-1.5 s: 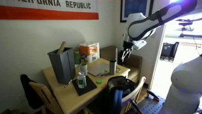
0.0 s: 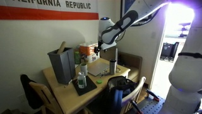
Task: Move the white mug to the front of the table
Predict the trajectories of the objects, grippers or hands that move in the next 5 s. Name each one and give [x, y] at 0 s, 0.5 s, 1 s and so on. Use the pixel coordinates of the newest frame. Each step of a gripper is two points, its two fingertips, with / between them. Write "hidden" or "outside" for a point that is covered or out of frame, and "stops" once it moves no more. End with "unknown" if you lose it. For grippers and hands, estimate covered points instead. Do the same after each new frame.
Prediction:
white mug with green logo: [84, 69] [84, 69] [84, 69] [84, 69] [84, 69] [84, 69] [85, 69] [87, 67] [88, 65] [93, 68] [97, 74]
gripper: [104, 52]/[97, 55] [93, 54]/[85, 55] [88, 55]/[81, 56] [89, 58]/[82, 59] [90, 62]/[83, 63] [89, 64]/[85, 65] [88, 66]/[87, 66] [86, 63]/[85, 63] [89, 56]/[88, 57] [95, 63]/[94, 64] [101, 70]/[100, 70]

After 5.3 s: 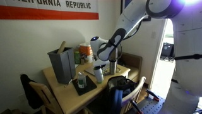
white mug with green logo: [99, 74] [98, 72] [97, 71] [96, 72] [96, 72] [95, 73] stops
gripper: [102, 70]/[101, 70] [102, 68]/[101, 68] [100, 68]/[99, 68] [99, 69]/[98, 69] [98, 70]/[98, 70] [98, 70]/[98, 70] [98, 70]/[97, 70] [97, 72]/[96, 71] [98, 72]/[96, 72] [99, 71]/[94, 70] [99, 65]/[91, 65]

